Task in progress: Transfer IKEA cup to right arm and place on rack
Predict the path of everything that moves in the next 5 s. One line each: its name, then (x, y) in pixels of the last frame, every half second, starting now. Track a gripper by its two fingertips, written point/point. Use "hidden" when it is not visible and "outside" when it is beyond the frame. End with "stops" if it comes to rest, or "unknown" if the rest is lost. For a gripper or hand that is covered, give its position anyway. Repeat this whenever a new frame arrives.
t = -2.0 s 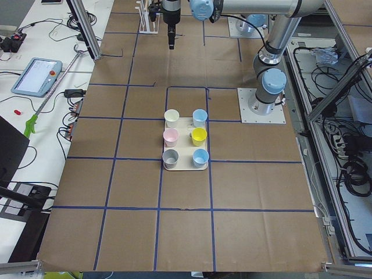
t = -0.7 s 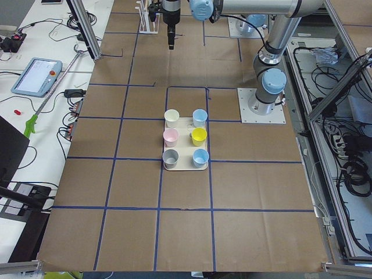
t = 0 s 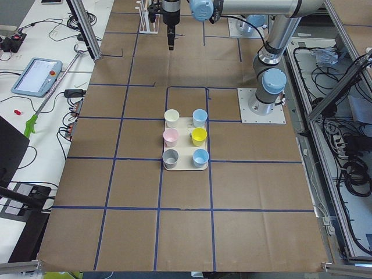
cream plastic cup: (171, 118) (171, 118) (171, 118) (171, 118) (171, 118) (171, 118) (171, 118) (172, 119) (173, 119) (169, 112) (165, 102)
robot's left gripper: (172, 51)/(172, 39) (170, 57)/(170, 45) (171, 79)/(173, 65) (174, 96)/(175, 82) (174, 104)/(174, 90) (176, 112)/(176, 98) (174, 119)/(174, 106) (173, 119)/(174, 107) (174, 115)/(174, 111) (171, 110)/(171, 110) (167, 98)/(167, 97)
robot's right gripper: outside outside outside outside outside/(168, 0) outside/(169, 5) outside/(173, 7) outside/(170, 5) outside/(168, 4) stops

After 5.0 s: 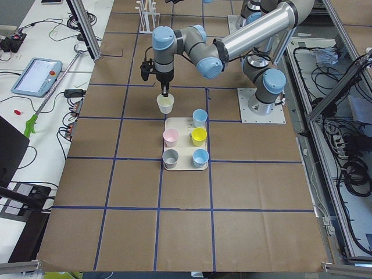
cream plastic cup: (166, 103) (154, 85) (141, 66) (129, 47) (136, 38) (145, 31) (151, 26) (155, 22) (159, 18) (161, 16) (162, 16)
robot's left gripper: (167, 98)/(167, 98) (158, 86)/(158, 85) (141, 70)/(141, 69) (134, 45)/(134, 44) (138, 33)/(138, 33) (150, 27)/(151, 27) (160, 23)/(160, 23) (165, 17)/(166, 17) (167, 15)/(168, 14) stops
robot's right gripper: outside/(166, 2) outside/(165, 2) outside/(165, 4) outside/(165, 4) outside/(165, 4) outside/(165, 4) outside/(165, 5) outside/(166, 8) outside/(169, 13) (162, 3)/(170, 17) (161, 4)/(170, 17)

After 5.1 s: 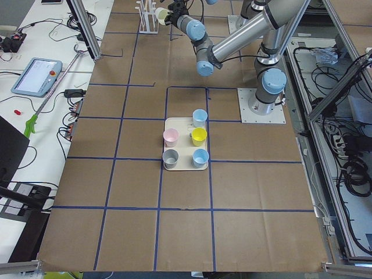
cream plastic cup: (162, 16) (162, 16) (162, 16) (162, 16) (163, 16) (163, 16) (163, 16) (162, 15) (159, 11) (154, 6) (149, 1)
robot's left gripper: (169, 14)/(170, 14) (169, 14)/(170, 14) (169, 14)/(170, 14) (169, 14)/(170, 14) (169, 14)/(170, 14) (169, 13)/(169, 13) (167, 14)/(171, 11) (162, 17)/(175, 9) (153, 27)/(166, 17) (146, 39)/(156, 27) (141, 51)/(147, 38)
robot's right gripper: (161, 3)/(169, 17) (158, 5)/(167, 18) (157, 7)/(166, 20) (157, 8)/(166, 21) (157, 10)/(165, 22) (157, 12)/(164, 21) (157, 12)/(164, 21) (156, 11)/(163, 20) (151, 3)/(157, 12) outside/(152, 2) outside

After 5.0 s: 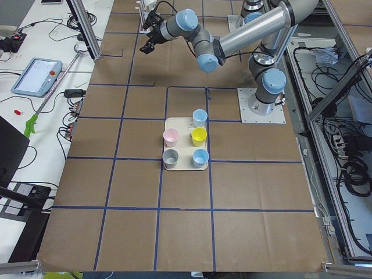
cream plastic cup: (149, 1) hidden (131, 0) (133, 3) (136, 8) (139, 12) stops
robot's left gripper: (142, 51)/(148, 37) (152, 51)/(156, 39) (176, 50)/(178, 37) (186, 61)/(186, 48) (190, 83)/(190, 69) (198, 95)/(198, 81) (200, 104)/(201, 90) (201, 112)/(201, 99) (200, 117)/(200, 104) (200, 118)/(200, 106) (201, 115)/(201, 110)
robot's right gripper: outside outside outside outside (131, 3)/outside (133, 6)/outside (132, 1)/outside outside outside outside outside

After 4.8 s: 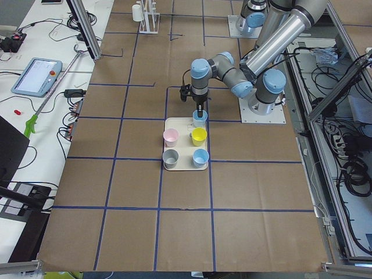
light blue plastic cup: (199, 118) (195, 112) (191, 106) (184, 97) (163, 78) (141, 59) (139, 45) (148, 35) (158, 25) (163, 19) (164, 19)
robot's left gripper: (201, 117)/(201, 108) (199, 113)/(199, 112) (195, 107)/(195, 106) (187, 91)/(187, 91) (161, 80)/(161, 79) (141, 56)/(141, 55) (136, 34)/(136, 34) (150, 24)/(150, 24) (164, 23)/(165, 23) (172, 18)/(172, 18) (172, 18)/(173, 17)
robot's right gripper: outside outside outside outside outside outside outside outside outside outside outside/(163, 9)

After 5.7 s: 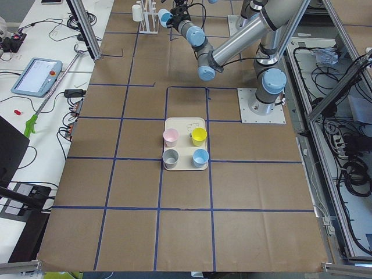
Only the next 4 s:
robot's right gripper: (162, 4)/(170, 15) (164, 6)/(172, 18) (165, 8)/(173, 20) (163, 8)/(171, 20) (159, 9)/(167, 21) (158, 10)/(167, 22) (158, 12)/(166, 21) stops

